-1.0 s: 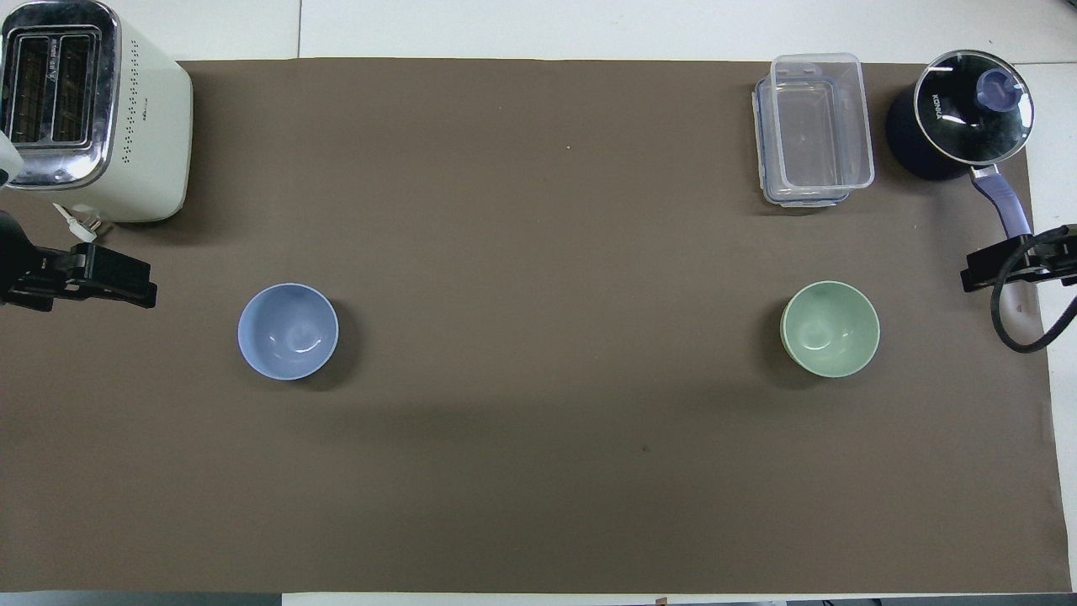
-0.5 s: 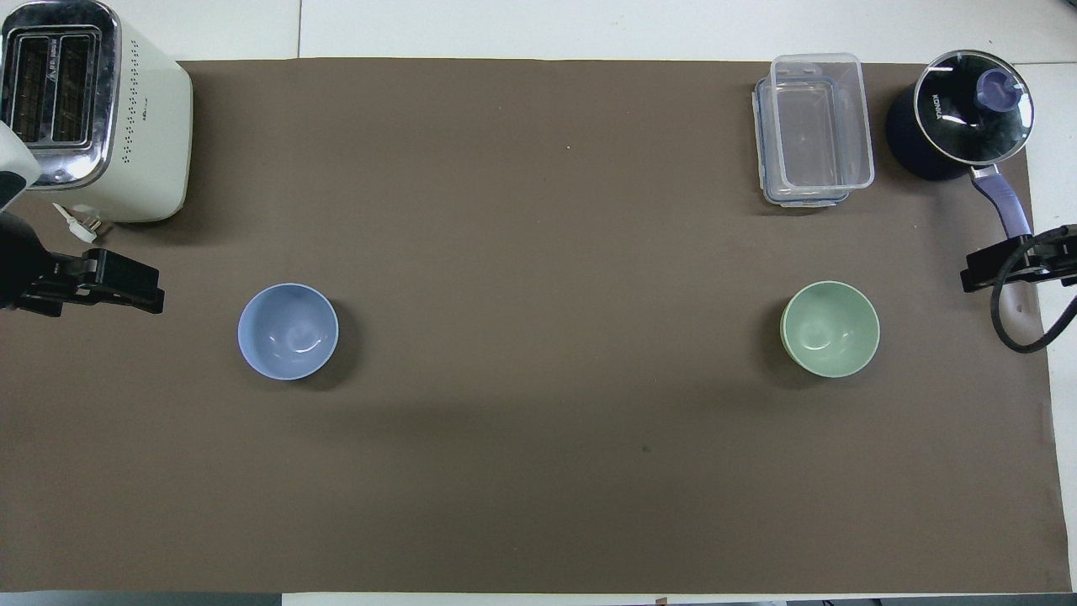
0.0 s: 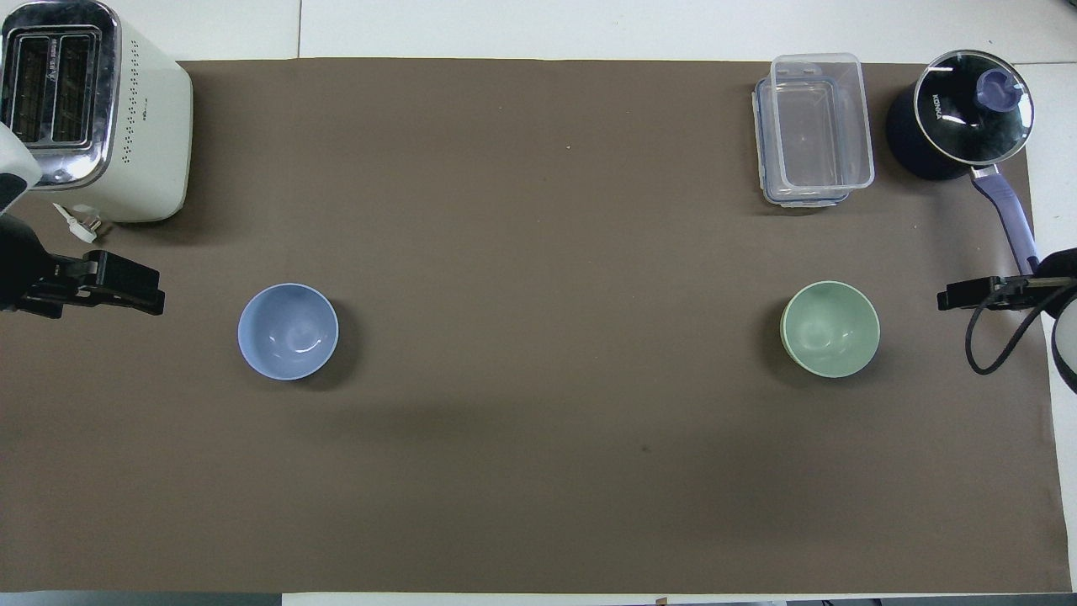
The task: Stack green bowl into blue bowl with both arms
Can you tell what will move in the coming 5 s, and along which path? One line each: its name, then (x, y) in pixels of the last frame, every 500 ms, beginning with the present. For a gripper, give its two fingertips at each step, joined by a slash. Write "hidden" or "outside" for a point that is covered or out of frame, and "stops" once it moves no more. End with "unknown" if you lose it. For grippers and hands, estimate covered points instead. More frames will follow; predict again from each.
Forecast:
blue bowl: (288, 332) (288, 332) (288, 332) (288, 332) (332, 317) (423, 287) (525, 324) (554, 339) stops
green bowl: (830, 328) (830, 328) (830, 328) (836, 321) (852, 308) (868, 298) (866, 296) (865, 296) (864, 294) (786, 272) (586, 309)
robot's left gripper: (151, 300)/(58, 304) (214, 299)/(135, 303) (260, 314)/(197, 315) (268, 319)/(215, 318) (265, 328)/(240, 327) (356, 279)/(354, 279) (501, 327)/(499, 327) (506, 330)/(503, 330) (515, 325)/(477, 325) (320, 262)/(244, 271) (209, 284)/(131, 286)
robot's right gripper: (1015, 300)/(946, 300) (905, 309)/(846, 314) (883, 312)/(839, 320) (861, 320)/(858, 321) (935, 291)/(932, 292) (925, 287)/(921, 288) (917, 287)/(913, 288) (917, 287)/(913, 288) (909, 280)/(905, 281) (721, 276)/(717, 276) (630, 311)/(627, 312)

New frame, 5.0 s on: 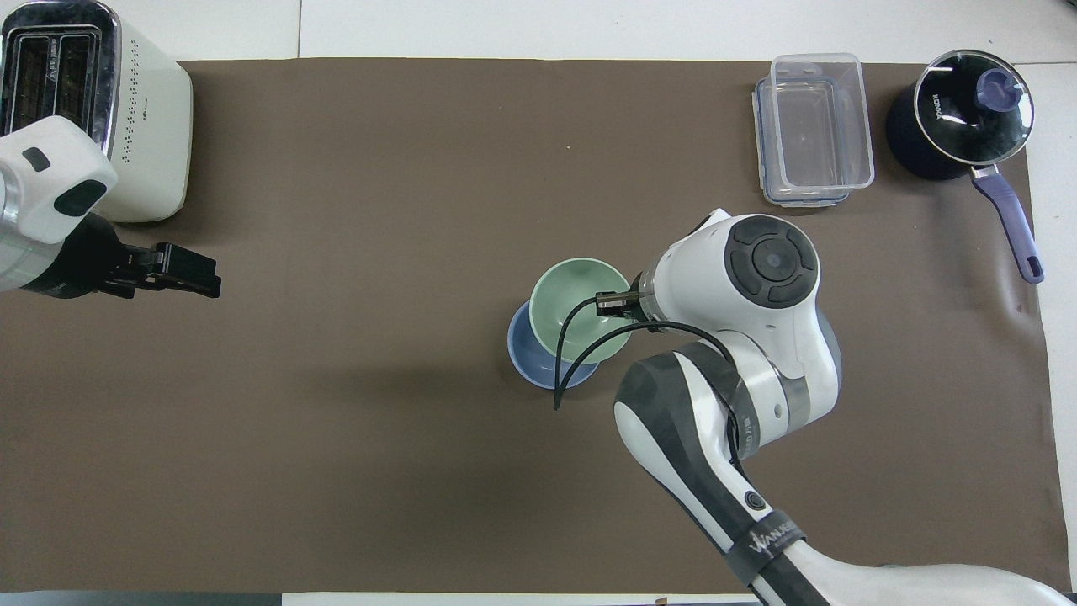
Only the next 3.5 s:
green bowl: (582, 310) (568, 326) (557, 338) stops
robot's left gripper: (209, 284)/(130, 286) (159, 301)/(70, 302) (155, 291)/(66, 292) (155, 290)/(66, 291) (154, 288)/(64, 289) (151, 287)/(61, 288) (145, 285)/(54, 287) (142, 283)/(51, 286)
robot's right gripper: (630, 312)/(627, 312) (619, 324)/(616, 324) (606, 335)/(603, 335) (627, 319)/(591, 322) (814, 242)/(733, 235) (1006, 256)/(909, 251) (1003, 264)/(912, 262) (1015, 266)/(925, 264)

